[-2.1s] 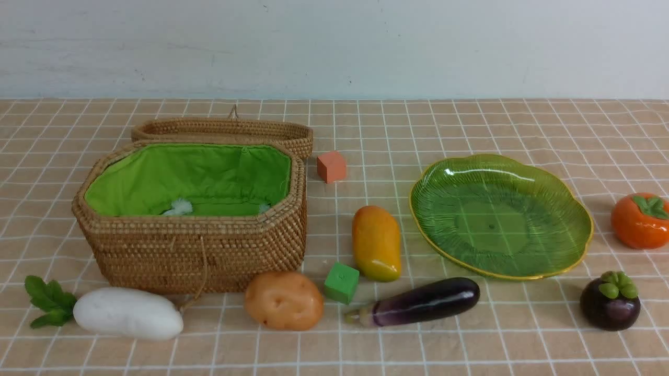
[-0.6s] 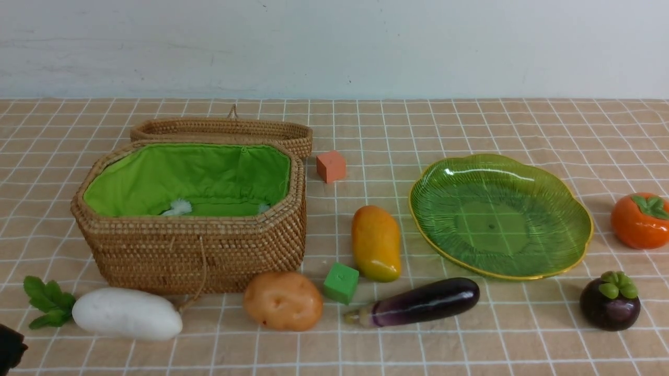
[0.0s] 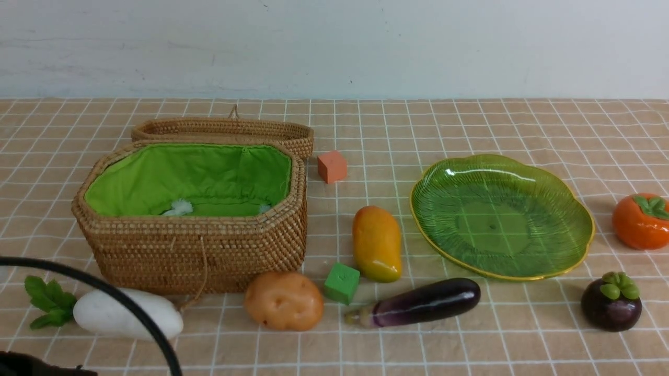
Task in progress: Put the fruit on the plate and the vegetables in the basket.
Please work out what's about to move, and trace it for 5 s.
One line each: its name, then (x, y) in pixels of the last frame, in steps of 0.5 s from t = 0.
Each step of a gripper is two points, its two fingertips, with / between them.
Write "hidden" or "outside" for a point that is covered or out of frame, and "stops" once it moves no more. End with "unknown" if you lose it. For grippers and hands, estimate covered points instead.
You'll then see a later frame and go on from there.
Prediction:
white radish with green leaves: (111, 311) (111, 311) (111, 311) (110, 313) (106, 319) (98, 292) (88, 208) (102, 155) hidden hidden hidden
robot's left gripper: outside outside (161, 348)/(162, 356) (158, 295)/(148, 350) (163, 288)/(150, 338) (140, 317)/(130, 358) (91, 261)/(98, 308) (189, 120)/(204, 161) (192, 123)/(217, 177) (276, 305)/(278, 321) (321, 285)/(309, 341)

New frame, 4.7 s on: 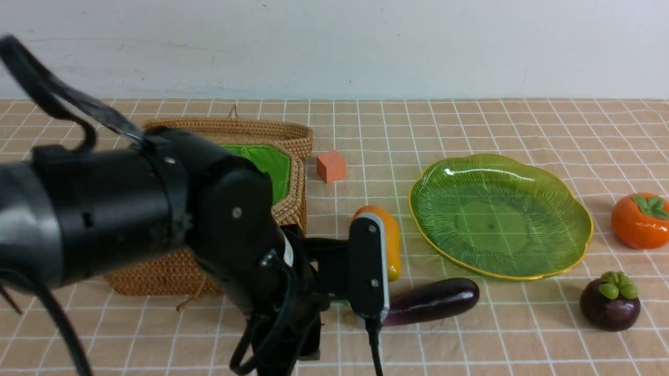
brown potato: hidden (283, 301) (280, 301) (265, 321) (247, 335) (244, 333) (249, 326) (249, 325) (243, 328) (236, 354) (216, 284)
robot's left gripper: (311, 327)/(309, 353) (317, 277)/(303, 331) (311, 278)/(299, 325) (304, 298)/(298, 349) (298, 316)/(294, 371) (287, 325)/(283, 371) (271, 287)/(277, 339) (252, 282)/(257, 334) (264, 297)/(266, 353) (253, 310)/(261, 362) (211, 104)/(242, 155)

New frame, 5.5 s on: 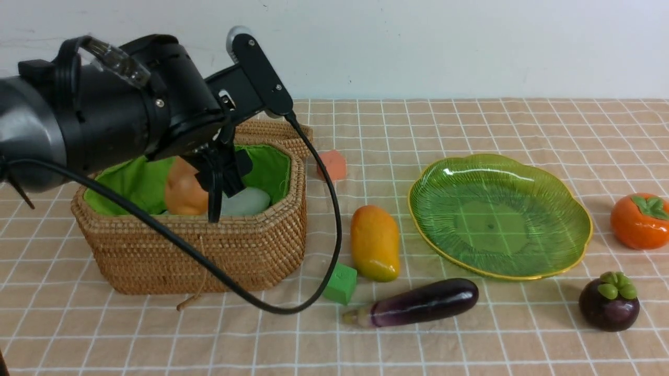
brown potato: (192, 189) hidden hidden (238, 222) (236, 226) (236, 226) (236, 226) hidden hidden hidden (236, 226)
purple eggplant: (419, 304) (419, 304) (419, 304) (417, 299) (328, 182) (213, 184) (204, 196) (207, 198) hidden hidden (207, 198)
yellow-orange mango: (376, 243) (376, 243) (376, 243) (376, 243) (376, 243) (376, 243) (376, 243) (374, 243) (393, 221) (437, 211) (495, 236)
robot's left gripper: (193, 111)/(225, 164) (310, 239)/(322, 253) (428, 272)/(442, 302) (428, 298)/(441, 327) (341, 163)/(358, 198) (204, 131)/(227, 177) (365, 209)/(376, 215) (368, 209)/(408, 232) (350, 230)/(387, 248) (471, 147)/(516, 167) (480, 189)/(527, 215)

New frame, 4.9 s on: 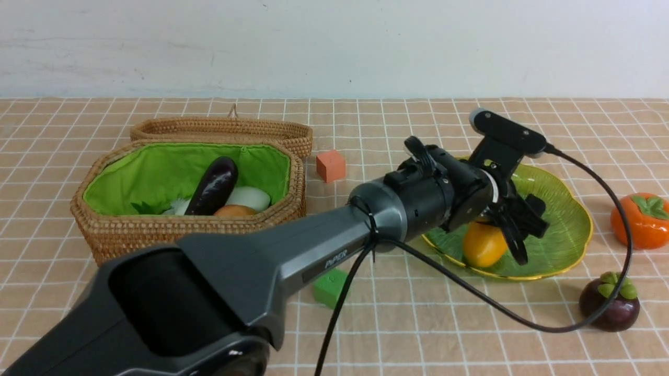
yellow-orange mango: (487, 235) (525, 240) (509, 228) (498, 220) (501, 222) (505, 224) (495, 221) (473, 221) (467, 230) (468, 227) (464, 225)
dark purple mangosteen: (610, 302) (610, 302) (610, 302) (610, 302) (595, 266) (580, 230) (551, 208) (512, 201) (493, 191) (482, 191) (475, 191)
orange persimmon: (642, 220) (642, 220) (642, 220) (642, 220) (642, 220) (642, 220) (642, 220) (642, 220) (642, 220) (634, 219) (614, 214)
robot's left gripper: (486, 189)/(531, 214) (451, 127)/(487, 140) (260, 91)/(260, 91) (105, 359)/(105, 359) (98, 317)/(98, 317) (91, 267)/(91, 267) (88, 254)/(88, 254) (83, 240)/(84, 240) (83, 240)/(84, 241) (83, 239)/(84, 241) (119, 243)/(121, 246)
robot's right gripper: outside outside outside (596, 280)/(650, 281) (579, 314)/(626, 310) (573, 216)/(622, 218) (536, 220)/(586, 222) (664, 208)/outside (649, 207)/outside (634, 202)/outside (605, 196)/(639, 220)

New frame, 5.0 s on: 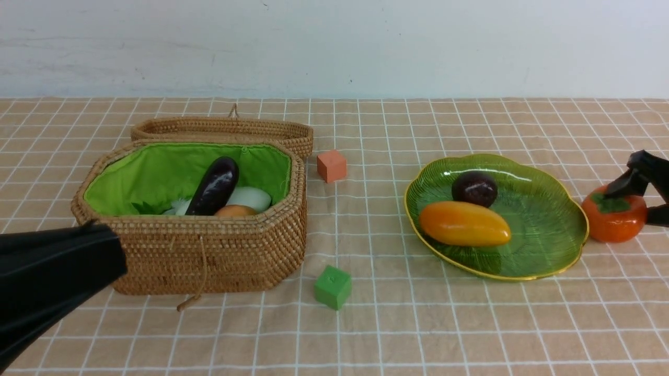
orange persimmon: (614, 214) (615, 213) (612, 211) (645, 191) (598, 200) (545, 213) (541, 213) (535, 216) (539, 221) stops
robot's left gripper: (119, 243)/(121, 246) (122, 240)/(125, 244) (119, 231)/(124, 236) (119, 230)/(123, 235) (115, 224)/(120, 230) (115, 231)/(121, 238) outside outside outside outside outside
robot's right gripper: (605, 196)/(639, 220) (614, 206)/(649, 230) (598, 205)/(627, 229) (640, 196)/outside (535, 195)/(566, 201) (573, 171)/(614, 178) outside outside outside outside outside

